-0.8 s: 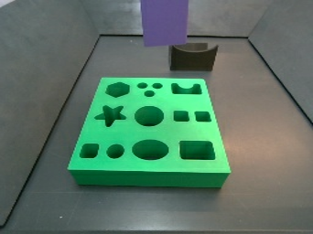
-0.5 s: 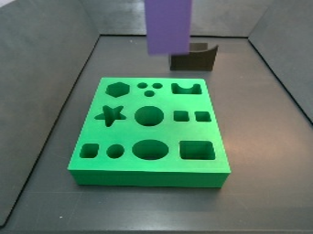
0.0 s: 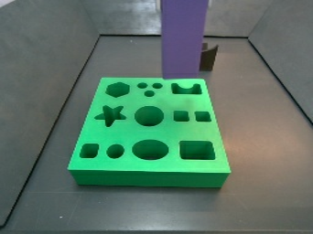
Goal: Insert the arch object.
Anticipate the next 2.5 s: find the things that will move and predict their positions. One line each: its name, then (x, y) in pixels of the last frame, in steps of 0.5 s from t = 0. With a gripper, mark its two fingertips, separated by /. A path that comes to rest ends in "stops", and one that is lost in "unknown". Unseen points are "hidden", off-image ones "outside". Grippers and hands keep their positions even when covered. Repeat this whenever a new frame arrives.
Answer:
purple arch block: (183, 34) (195, 44) (196, 50) (194, 53) (190, 59) (189, 69)
gripper: (196, 6)/(170, 8) (206, 29)/(183, 30) (209, 39)/(187, 39) (205, 41)/(184, 40) (201, 47)/(180, 47) (199, 58)/(179, 57)

